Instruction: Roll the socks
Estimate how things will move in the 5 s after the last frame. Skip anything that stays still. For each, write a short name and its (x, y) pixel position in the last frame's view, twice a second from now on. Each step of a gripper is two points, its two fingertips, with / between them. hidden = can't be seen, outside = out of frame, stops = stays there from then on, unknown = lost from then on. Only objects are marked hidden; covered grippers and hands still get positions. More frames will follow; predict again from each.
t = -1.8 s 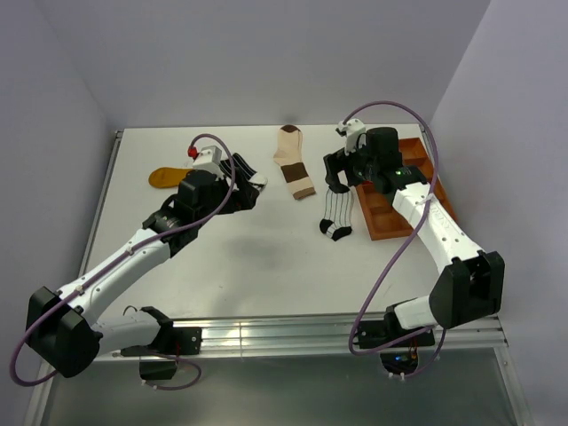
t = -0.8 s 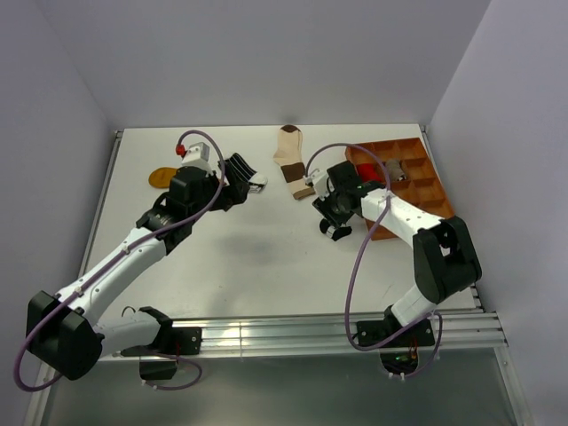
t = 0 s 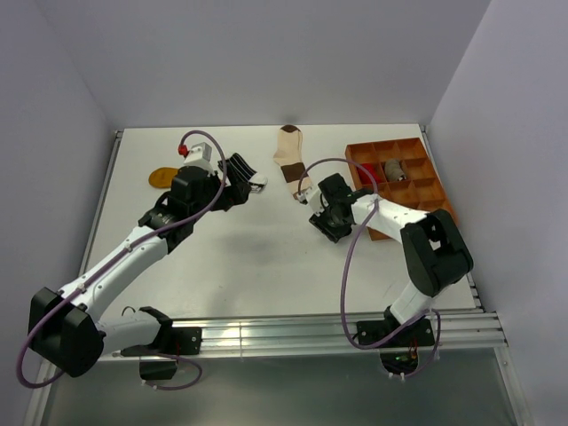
white sock with black stripes: (336, 214) (336, 214) (312, 212) (302, 229) (294, 243) (294, 243) (297, 240) (302, 239) (295, 240) stops
robot's left gripper: (222, 192)/(248, 186) (222, 192)/(248, 186) (216, 202)/(241, 195) (240, 215)/(240, 215) (272, 236)/(272, 236) (291, 248)/(291, 248) (294, 248)/(294, 248) (298, 248)/(298, 248) (289, 253)/(293, 254) (276, 246)/(283, 248) (288, 251)/(296, 256)
robot's right gripper: (331, 239)/(337, 231) (335, 236)/(336, 234) (309, 230)/(309, 230) (294, 261)/(294, 261) (294, 265)/(294, 264) (295, 264)/(295, 264) (301, 263)/(301, 262) (306, 260)/(306, 260) (299, 259)/(299, 259) stops

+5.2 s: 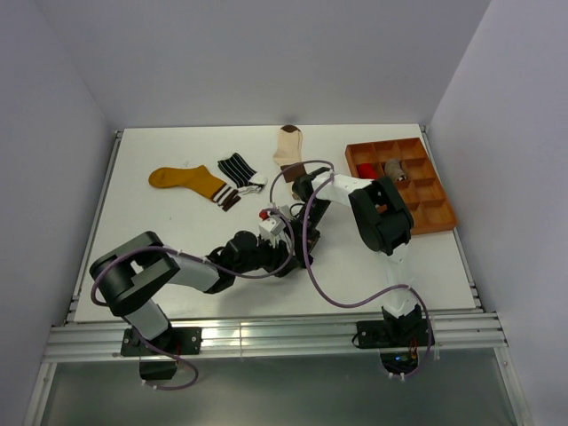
white sock with black stripes: (292, 243) (292, 243) (292, 243) (284, 241) (279, 240) (275, 238) (275, 240) (276, 242) stops
robot's left gripper: (291, 256)/(300, 262) (288, 254)/(296, 259) (293, 259)/(293, 259) (285, 259)/(285, 259) (280, 255)/(280, 255) (277, 256)/(277, 256) (276, 257)/(276, 257) (274, 260)/(274, 260) (272, 263)/(272, 263) stops
robot's right gripper: (299, 264)/(299, 264) (299, 264)/(299, 264) (299, 262)/(299, 262) (297, 252)/(300, 249) (309, 228)/(313, 222) (300, 256)/(300, 244) (290, 267)/(286, 253) (288, 270)/(284, 259) (285, 273)/(280, 262) (284, 272)/(279, 261) (278, 262)/(276, 257)

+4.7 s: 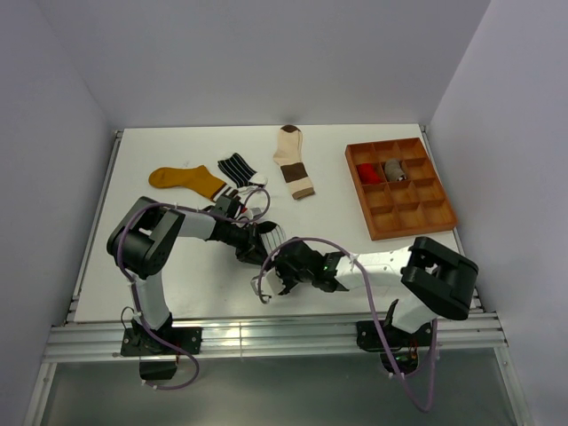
white sock with black stripes: (275, 245) (273, 246) (275, 246) (279, 246) (280, 246) (283, 246) (287, 246) (290, 245) stops
robot's left gripper: (271, 265)/(271, 265) (270, 266)/(271, 265) (262, 260)/(268, 257) (250, 255)/(256, 253) (264, 246)/(272, 246) (275, 247)/(284, 250) (283, 249)/(291, 251) (286, 251)/(292, 254) (291, 252)/(291, 252) (293, 251)/(293, 251) (290, 254)/(290, 254)
robot's right gripper: (282, 269)/(277, 258) (278, 260)/(277, 258) (280, 264)/(280, 263) (281, 257)/(281, 256) (284, 258)/(284, 257) (289, 257)/(289, 257) (291, 258)/(291, 258) (293, 256)/(294, 256) (296, 256)/(296, 256) (297, 251)/(301, 247) (311, 226)/(317, 220)

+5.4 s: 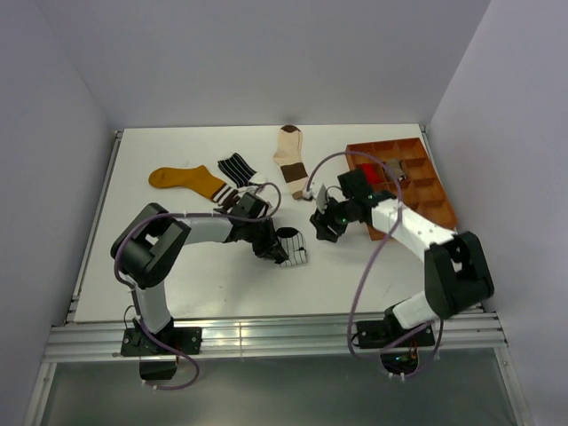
white sock with black stripes: (290, 247) (289, 247) (289, 247) (289, 247) (288, 248) (288, 247) (290, 247) (292, 248) (295, 248) (298, 249) (303, 249)
robot's left gripper: (287, 258)/(287, 258) (287, 258)/(287, 258) (287, 258)/(287, 258) (285, 258)/(286, 257) (280, 259)/(283, 256) (280, 255)/(283, 251) (264, 249)/(271, 243) (277, 230)/(284, 230) (291, 243)/(299, 244) (291, 247)/(298, 248) (293, 250)/(300, 250)
robot's right gripper: (317, 237)/(322, 224) (299, 269)/(297, 251) (297, 266)/(295, 250) (296, 260)/(296, 255) (297, 258)/(296, 255) (298, 257)/(298, 255) (300, 258)/(300, 256) (302, 259)/(303, 258) (304, 260)/(305, 259) (306, 260)/(307, 259) (311, 259)/(312, 259)

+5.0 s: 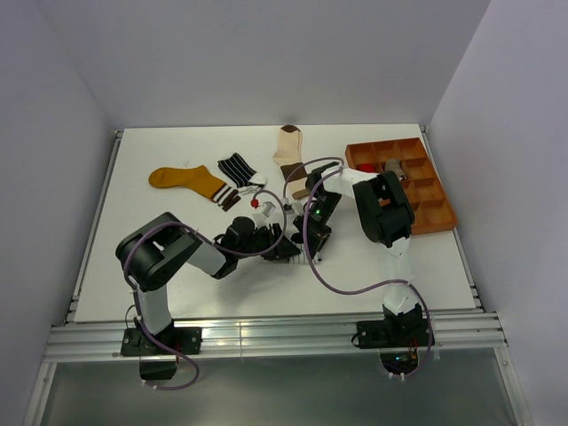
white sock with black stripes: (303, 249) (306, 249) (308, 249) (308, 250) (308, 253) (309, 255) (309, 255) (309, 255) (311, 254) stops
robot's left gripper: (293, 250)/(300, 250) (296, 252)/(300, 252) (303, 249)/(303, 249) (300, 251)/(300, 251) (299, 260)/(299, 260) (298, 260)/(298, 260) (299, 261)/(299, 261) (300, 261)/(300, 261) (301, 259)/(301, 259) (298, 255)/(301, 252) (296, 235)/(304, 233)
robot's right gripper: (311, 259)/(312, 259) (313, 260)/(314, 259) (313, 260)/(318, 258) (315, 242)/(323, 238) (331, 224)/(339, 217) (332, 250)/(336, 234) (317, 272)/(315, 253) (313, 267)/(312, 259) (315, 261)/(314, 257) stops

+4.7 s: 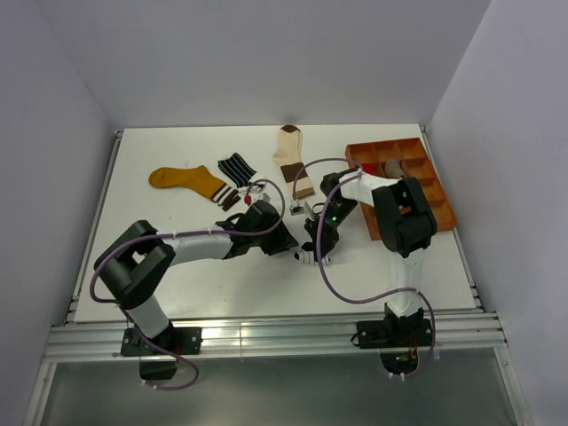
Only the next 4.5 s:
white sock with black stripes: (313, 255) (315, 255) (315, 256) (315, 256) (317, 255) (323, 253) stops
robot's left gripper: (289, 247)/(297, 242) (305, 238)/(312, 239) (311, 251)/(317, 253) (307, 252)/(312, 254) (313, 252)/(313, 252) (317, 250)/(317, 250) stops
robot's right gripper: (316, 260)/(317, 258) (318, 261)/(319, 260) (319, 262)/(319, 260) (319, 262)/(319, 260) (319, 261)/(321, 259) (323, 257)/(328, 253) (329, 249)/(335, 244) (340, 234)/(346, 228) (349, 243)/(356, 229) (340, 263)/(342, 242)

